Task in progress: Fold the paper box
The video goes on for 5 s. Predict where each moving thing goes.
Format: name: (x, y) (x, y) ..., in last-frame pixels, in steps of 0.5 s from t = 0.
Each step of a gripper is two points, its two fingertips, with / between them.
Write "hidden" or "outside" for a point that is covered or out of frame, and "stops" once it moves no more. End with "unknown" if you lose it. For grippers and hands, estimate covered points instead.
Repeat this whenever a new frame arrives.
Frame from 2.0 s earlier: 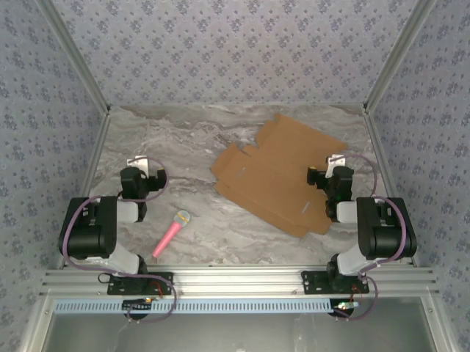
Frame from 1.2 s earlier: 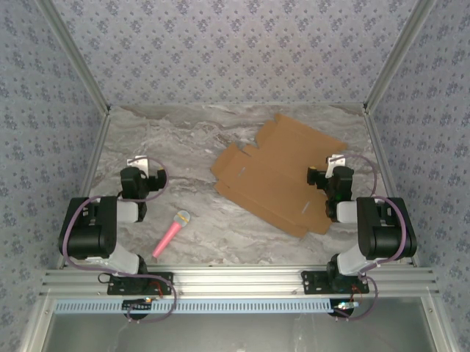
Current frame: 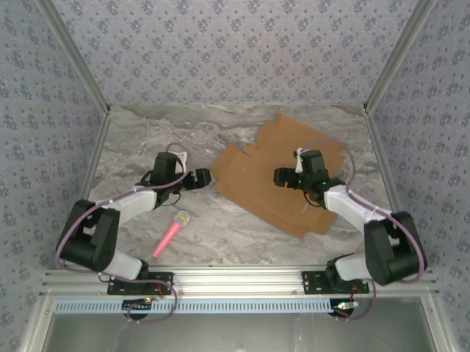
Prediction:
brown cardboard box: (281, 175) (281, 175) (281, 175) (274, 159) (267, 131) (265, 131) (265, 136) (266, 146) (273, 152) (271, 145) (265, 142)
robot's left gripper: (193, 178)/(209, 175) (208, 169)/(219, 168) (218, 166)/(220, 167) (219, 131)/(219, 131) (212, 111)/(213, 111) (209, 104)/(209, 104) (215, 113)/(215, 113) (218, 113)/(218, 113) (203, 104)/(210, 122) (192, 109)/(201, 126) (205, 119)/(206, 123)
robot's right gripper: (278, 174)/(298, 175) (265, 182)/(284, 181) (266, 182)/(284, 181) (265, 144)/(283, 135) (261, 114)/(280, 94) (252, 112)/(267, 85) (249, 118)/(256, 95) (250, 116)/(251, 112) (265, 121)/(265, 120) (281, 112)/(281, 111) (282, 107)/(282, 106)

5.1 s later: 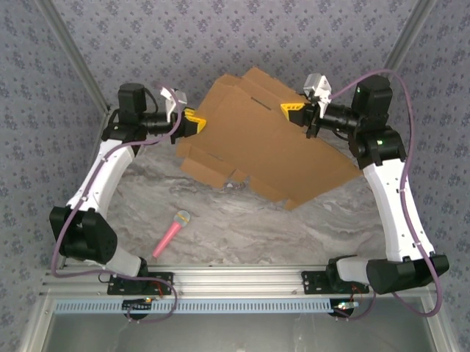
brown cardboard box: (264, 142) (251, 135) (233, 126) (230, 135) (236, 142) (239, 144) (245, 133) (244, 132) (241, 134) stops
robot's left gripper: (205, 120)/(206, 122) (197, 117)/(198, 117) (198, 106)/(198, 106) (212, 105)/(212, 105) (215, 107)/(215, 107) (218, 108)/(218, 109) (180, 93)/(191, 118) (163, 94)/(178, 113) (179, 99)/(180, 100) (184, 105)/(184, 105) (185, 106)/(185, 106)
robot's right gripper: (282, 106)/(283, 105) (286, 115)/(304, 96) (284, 112)/(308, 87) (256, 118)/(265, 91) (260, 116)/(263, 103) (261, 112)/(261, 111) (285, 118)/(285, 117) (291, 119)/(292, 118) (290, 117)/(291, 116) (282, 114)/(286, 106) (282, 113)/(285, 105)

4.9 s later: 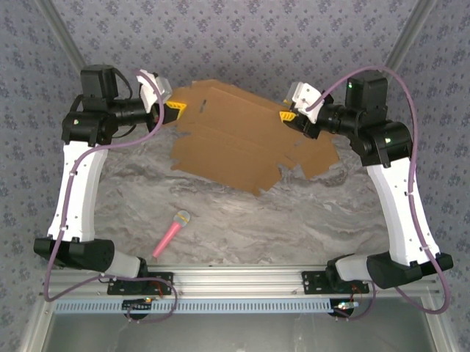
brown cardboard box: (244, 136) (243, 137) (244, 133) (244, 131) (243, 133) (240, 138) (236, 144) (245, 155) (256, 167) (267, 180) (267, 180)
robot's left gripper: (185, 105)/(185, 106) (185, 106)/(185, 107) (176, 100)/(187, 121) (174, 100)/(185, 123) (185, 109)/(187, 116) (189, 110)/(189, 111) (193, 112)/(193, 112) (196, 121)/(196, 121) (203, 127)/(206, 127) (202, 152)/(211, 153) (249, 177)/(256, 182)
robot's right gripper: (281, 113)/(286, 103) (282, 113)/(283, 111) (287, 115)/(287, 114) (294, 115)/(295, 114) (292, 118)/(292, 117) (292, 111)/(292, 110) (289, 108)/(289, 108) (288, 118)/(288, 117) (296, 139)/(296, 138) (298, 150)/(299, 150) (303, 150)/(303, 149)

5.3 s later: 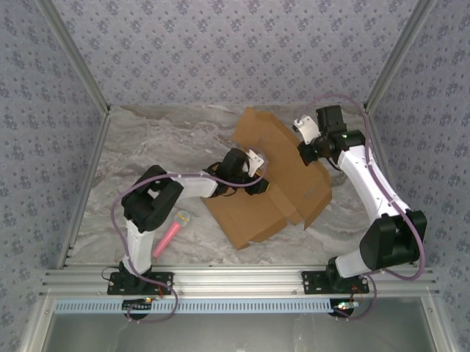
brown cardboard box: (267, 180) (264, 181) (263, 182) (263, 183) (262, 183) (260, 183) (257, 182) (256, 181) (257, 182) stops
robot's left gripper: (262, 179)/(268, 183) (267, 179)/(271, 183) (266, 177)/(271, 181) (265, 176)/(270, 180) (264, 176)/(270, 179) (260, 178)/(268, 183) (241, 178)/(250, 181) (209, 155)/(220, 155) (217, 125)/(229, 126) (224, 132)/(236, 132) (236, 133)/(246, 132)
robot's right gripper: (302, 150)/(303, 150) (300, 151)/(301, 150) (287, 157)/(287, 157) (284, 159)/(284, 159) (279, 161)/(280, 161) (287, 158)/(288, 157) (286, 151)/(287, 151) (280, 147)/(281, 146) stops

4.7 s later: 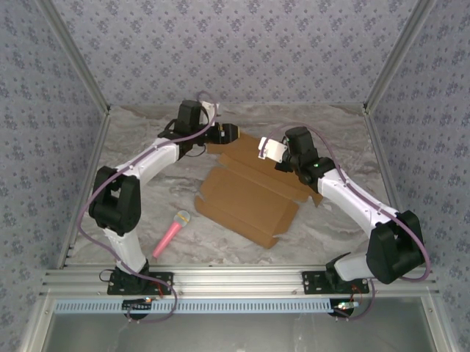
robot's left gripper: (228, 132)/(239, 132) (236, 134)/(246, 133) (217, 149)/(230, 152) (217, 161)/(230, 165) (220, 156)/(233, 160) (223, 161)/(236, 165) (227, 161)/(238, 164) (234, 159)/(243, 163) (240, 165)/(249, 169) (238, 165)/(248, 168) (220, 156)/(232, 160)
robot's right gripper: (278, 149)/(278, 148) (279, 149)/(280, 149) (284, 146)/(285, 145) (286, 147)/(286, 146) (286, 148)/(286, 147) (286, 148)/(287, 147) (288, 147)/(288, 147) (287, 148)/(288, 147) (287, 147)/(287, 147) (287, 147)/(288, 147) (286, 144)/(286, 143)

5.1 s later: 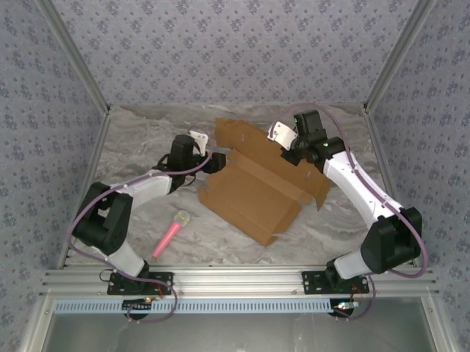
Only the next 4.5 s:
robot's left gripper: (212, 155)/(225, 157) (185, 150)/(199, 148) (175, 149)/(189, 145) (178, 143)/(191, 139) (182, 141)/(195, 138) (185, 138)/(198, 135) (185, 138)/(198, 136) (181, 138)/(194, 137) (190, 140)/(202, 138) (203, 143)/(213, 143)

